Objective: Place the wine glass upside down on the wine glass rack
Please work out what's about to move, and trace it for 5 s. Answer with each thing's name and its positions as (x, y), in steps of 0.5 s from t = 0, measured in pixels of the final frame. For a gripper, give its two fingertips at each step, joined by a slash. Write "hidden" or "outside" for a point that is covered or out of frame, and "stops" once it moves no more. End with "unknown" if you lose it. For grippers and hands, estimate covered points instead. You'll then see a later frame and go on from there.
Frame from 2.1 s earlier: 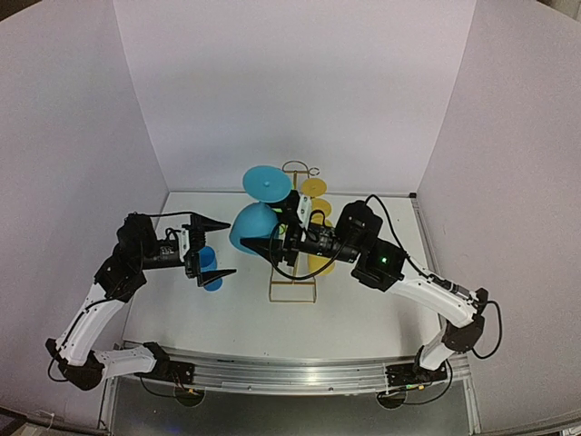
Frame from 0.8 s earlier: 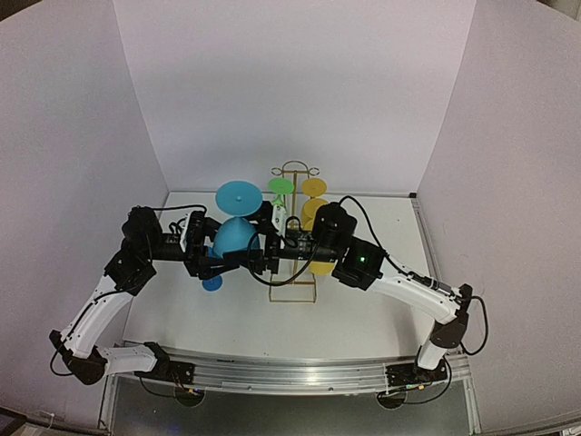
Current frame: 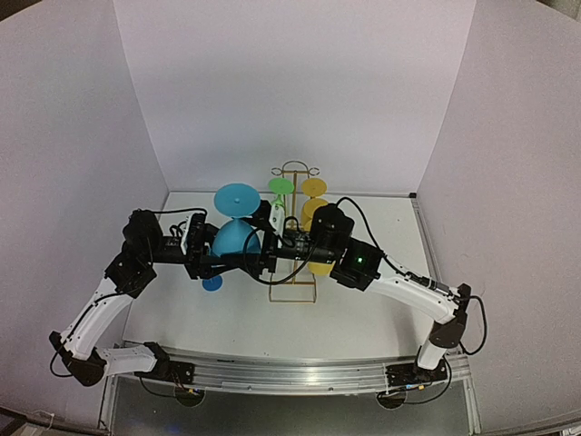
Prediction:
light blue wine glass: (236, 222) (233, 214) (229, 202) (246, 211) (255, 216) (259, 215) (263, 215) (269, 214) (273, 216) (275, 220) (274, 224)
left gripper: (239, 266)/(231, 233) (237, 254)/(229, 227) (235, 234)/(226, 216) (249, 238)/(240, 221) (258, 242)/(249, 226) (261, 239)/(254, 223) (265, 237)/(258, 222) (269, 236)/(263, 221) (270, 238)/(265, 222) (272, 241)/(267, 225) (273, 251)/(268, 225)
right gripper: (221, 256)/(232, 220) (245, 243)/(265, 209) (286, 223)/(318, 194) (363, 224)/(366, 197) (385, 234)/(383, 214) (389, 237)/(386, 219) (389, 241)/(387, 222) (391, 242)/(389, 222) stops

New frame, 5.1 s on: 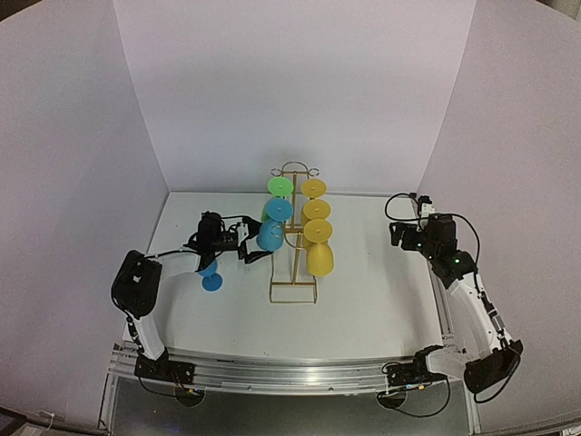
darker blue wine glass: (207, 269) (207, 269) (207, 269) (207, 269) (207, 269) (199, 247) (190, 203) (199, 172) (218, 182) stops
left gripper: (273, 253)/(268, 224) (270, 261)/(264, 232) (250, 261)/(250, 234) (211, 255)/(222, 243) (193, 261)/(204, 254) (182, 251)/(193, 242) (171, 213)/(182, 209) (180, 180)/(186, 186) (199, 194)/(203, 199) stops
right gripper: (393, 245)/(389, 224) (392, 246)/(388, 225) (393, 246)/(388, 224) (400, 245)/(393, 220) (401, 248)/(392, 223) (403, 240)/(393, 215) (377, 226)/(362, 199) (291, 213)/(288, 189) (214, 201)/(238, 190) (207, 190)/(231, 184) (206, 185)/(229, 181)

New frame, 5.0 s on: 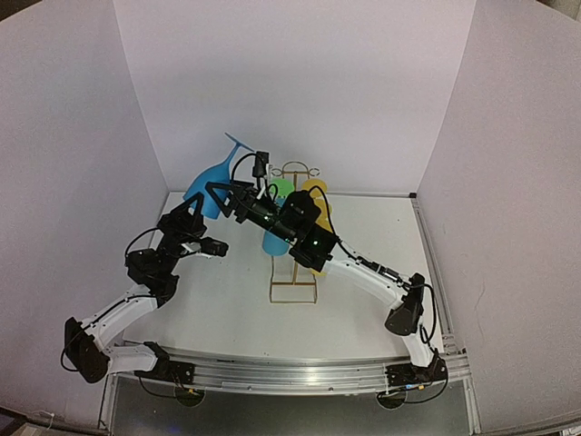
darker blue wine glass: (215, 179) (219, 180) (226, 189) (240, 203) (249, 216) (242, 226) (240, 226) (238, 226) (237, 225) (236, 226) (241, 229)
left gripper: (200, 192)/(203, 196) (203, 192)/(206, 198) (199, 200)/(209, 212) (208, 238)/(217, 234) (236, 275)/(228, 233) (248, 270)/(238, 227) (248, 270)/(238, 227) (247, 265)/(237, 228) (245, 264)/(236, 231) (246, 258)/(235, 233) (250, 256)/(240, 237)
right gripper: (206, 184)/(230, 181) (203, 187)/(225, 185) (207, 199)/(228, 193) (221, 223)/(241, 203) (232, 246)/(249, 212) (229, 256)/(242, 222) (228, 256)/(239, 222) (225, 257)/(237, 222) (235, 253)/(245, 216) (307, 235)/(308, 200) (362, 230)/(359, 200)

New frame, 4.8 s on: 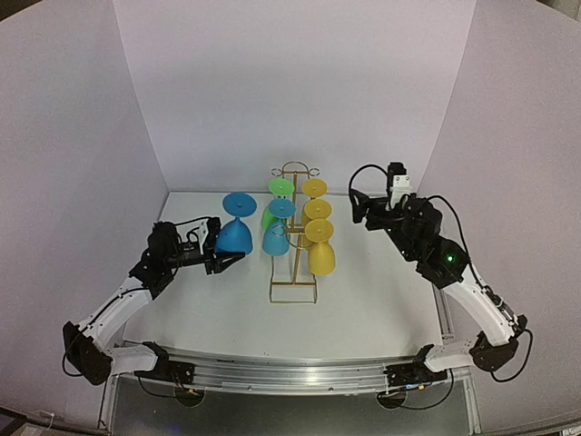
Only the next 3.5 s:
darker blue wine glass: (235, 226) (255, 235) (261, 234) (268, 235) (273, 240) (275, 245) (277, 248) (278, 248)
left gripper: (246, 254)/(234, 234) (261, 261)/(252, 242) (268, 260)/(259, 241) (274, 260)/(266, 242) (276, 264)/(269, 246) (278, 270)/(271, 249) (274, 282)/(269, 253) (259, 281)/(254, 266)
right gripper: (355, 223)/(350, 190) (377, 248)/(378, 223) (383, 256)/(384, 231) (388, 262)/(390, 237) (391, 264)/(392, 238) (392, 265)/(393, 240) (387, 266)/(389, 241) (390, 261)/(395, 239)

